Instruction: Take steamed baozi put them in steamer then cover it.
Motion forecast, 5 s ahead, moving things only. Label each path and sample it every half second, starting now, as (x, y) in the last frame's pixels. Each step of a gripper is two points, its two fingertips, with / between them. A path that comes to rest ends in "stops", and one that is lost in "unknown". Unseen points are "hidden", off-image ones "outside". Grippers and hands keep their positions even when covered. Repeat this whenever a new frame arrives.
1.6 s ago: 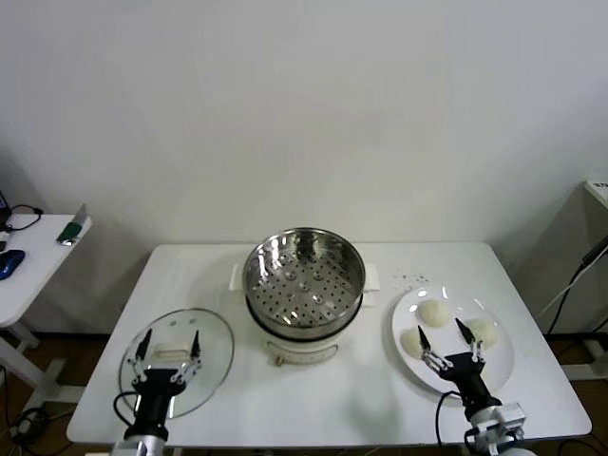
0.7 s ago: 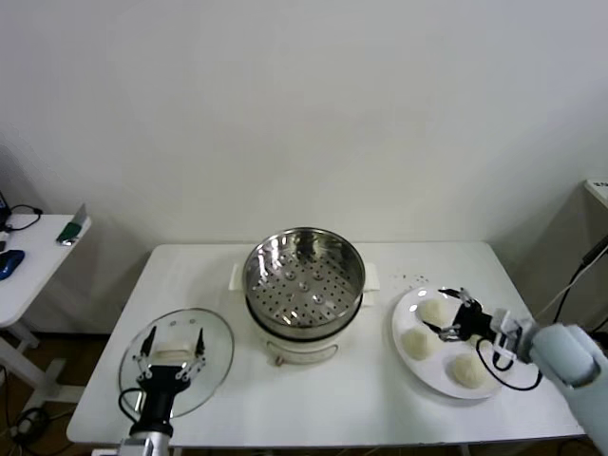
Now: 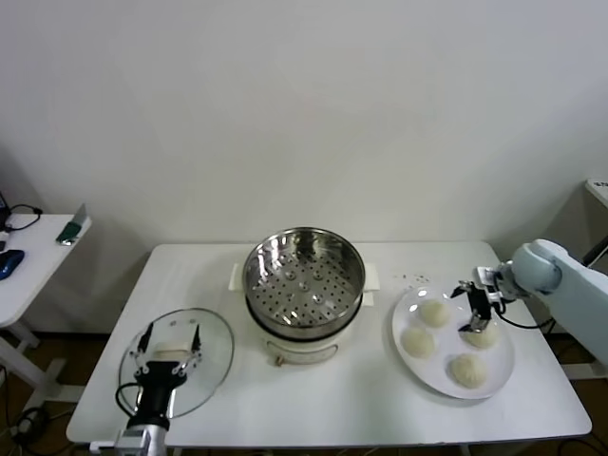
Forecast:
white baozi: (433, 313) (433, 312) (433, 312) (432, 312) (424, 281) (382, 228) (339, 242) (302, 255) (304, 262) stops
robot's left gripper: (151, 323)/(196, 324) (144, 325)/(189, 326) (143, 327)/(188, 328) (143, 330)/(188, 331) (144, 336)/(188, 337) (142, 340)/(187, 341) (136, 347)/(182, 348) (133, 352)/(179, 353) (130, 359)/(176, 359) (134, 359)/(179, 360) (142, 354)/(187, 356)
robot's right gripper: (453, 299)/(460, 332) (438, 297)/(447, 327) (434, 301)/(444, 330) (433, 301)/(442, 325) (414, 263)/(430, 286) (360, 219)/(387, 234) (305, 237)/(335, 241) (290, 255)/(319, 256) (292, 261)/(325, 262) (303, 242)/(338, 247) (364, 234)/(385, 265)

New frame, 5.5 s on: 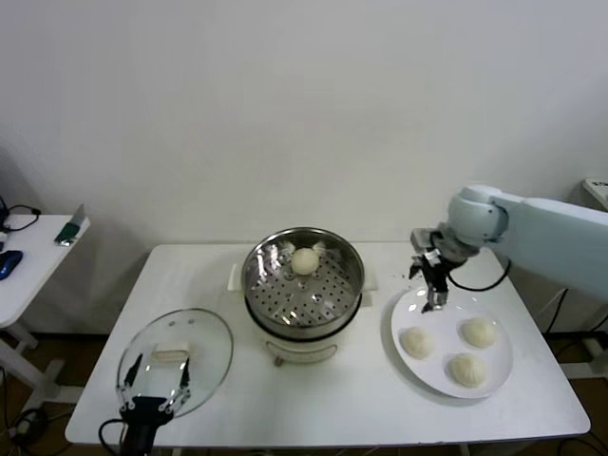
white baozi: (417, 342) (417, 342) (417, 342) (417, 335) (415, 287) (364, 236) (308, 247) (283, 274) (279, 283) stops
robot's left gripper: (141, 354)/(186, 357) (139, 359)/(185, 362) (138, 364)/(183, 366) (137, 363)/(183, 366) (142, 363)/(187, 366) (151, 364)/(196, 368) (150, 361)/(196, 365) (148, 360)/(194, 363) (149, 359)/(194, 363) (149, 358)/(195, 362) (138, 352)/(185, 355)
robot's right gripper: (418, 289)/(428, 323) (423, 322)/(431, 356) (418, 328)/(425, 361) (420, 329)/(426, 356) (415, 268)/(420, 294) (359, 214)/(362, 241) (301, 242)/(304, 268) (284, 267)/(287, 293) (283, 268)/(288, 299) (327, 242)/(334, 274) (407, 270)/(416, 304)

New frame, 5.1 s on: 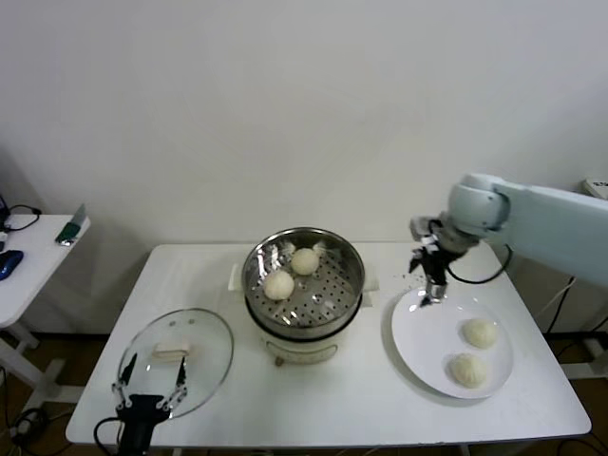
white baozi: (468, 370) (468, 370) (468, 370) (466, 366) (453, 327) (403, 265) (335, 258) (307, 296) (303, 309) stops
robot's left gripper: (136, 353)/(182, 356) (132, 357)/(179, 359) (130, 362)/(177, 363) (130, 362)/(176, 363) (129, 362)/(176, 363) (130, 364)/(177, 365) (132, 366)/(179, 367) (132, 367)/(178, 369) (134, 368)/(180, 369) (137, 365)/(183, 366) (138, 363)/(183, 364)
robot's right gripper: (422, 281)/(430, 316) (459, 333)/(471, 369) (465, 351)/(479, 387) (466, 357)/(479, 388) (448, 318)/(465, 346) (389, 242)/(418, 260) (315, 259)/(347, 265) (295, 304)/(327, 304) (289, 306)/(326, 305) (318, 260)/(353, 274) (415, 256)/(433, 288)

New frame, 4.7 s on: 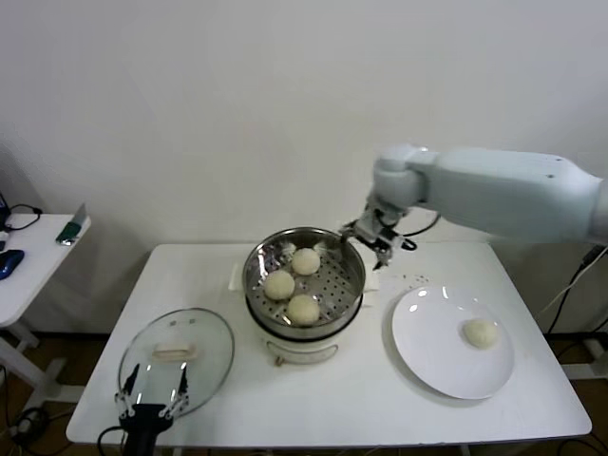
white baozi: (480, 333) (480, 333) (480, 333) (479, 332) (479, 330) (460, 298) (402, 242) (353, 232) (341, 258) (329, 283) (329, 283)
robot's left gripper: (138, 364)/(183, 365) (136, 362)/(181, 363) (132, 367)/(179, 368) (130, 372)/(177, 372) (130, 373)/(177, 373) (136, 370)/(182, 370) (145, 368)/(191, 370) stops
robot's right gripper: (353, 247)/(382, 272) (441, 277)/(456, 310) (476, 310)/(488, 343) (480, 319)/(492, 351) (479, 322)/(490, 349) (464, 293)/(472, 320) (400, 219)/(403, 245) (343, 225)/(347, 251) (333, 260)/(337, 285) (333, 266)/(338, 296) (338, 248)/(343, 279)

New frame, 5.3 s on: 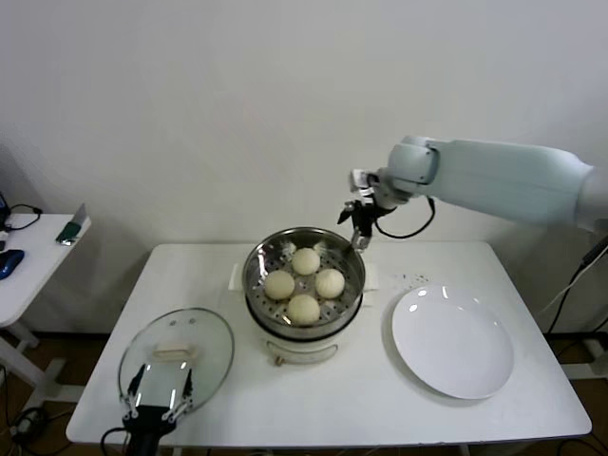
glass lid with white handle: (176, 363) (176, 363) (176, 363) (176, 363) (176, 363) (176, 363) (176, 363) (172, 361) (166, 358) (160, 331) (153, 298)
robot's left gripper: (143, 364)/(189, 368) (142, 357)/(188, 361) (142, 354)/(188, 358) (133, 334)/(175, 348) (154, 332)/(171, 356) (165, 332)/(173, 356) (170, 323)/(176, 345) (172, 316)/(178, 333) (172, 323)/(173, 327) (149, 308)/(150, 310) (136, 266)/(137, 268)
robot's right gripper: (343, 223)/(347, 256) (352, 199)/(341, 233) (381, 195)/(355, 221) (422, 233)/(389, 248) (453, 280)/(418, 289) (479, 289)/(443, 296) (488, 291)/(452, 298) (483, 295)/(447, 303) (477, 295)/(442, 304) (477, 292)/(441, 302) (467, 284)/(433, 295)

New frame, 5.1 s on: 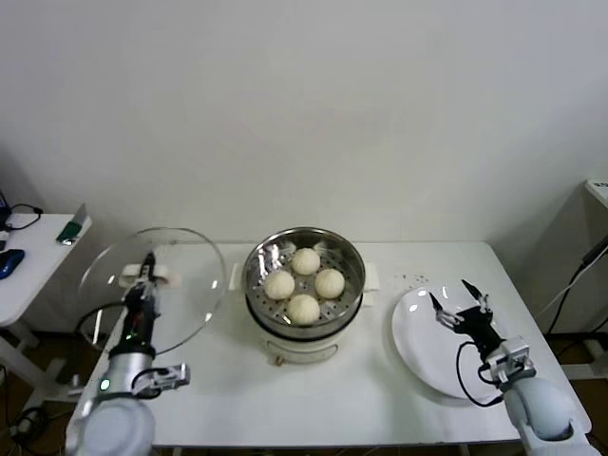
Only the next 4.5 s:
glass lid with white handle: (152, 292) (222, 269) (276, 270) (297, 275) (300, 276) stops
robot's left gripper: (147, 256)/(148, 259) (219, 228)/(220, 230) (278, 229)/(278, 231) (303, 234)/(303, 237) (307, 234)/(307, 236) (306, 238)/(306, 241) (305, 240)/(305, 243) (303, 236)/(304, 250) (286, 231)/(292, 260) (211, 237)/(236, 264)
robot's right gripper: (464, 283)/(430, 294) (451, 280)/(419, 292) (453, 283)/(420, 294) (456, 286)/(424, 297) stops

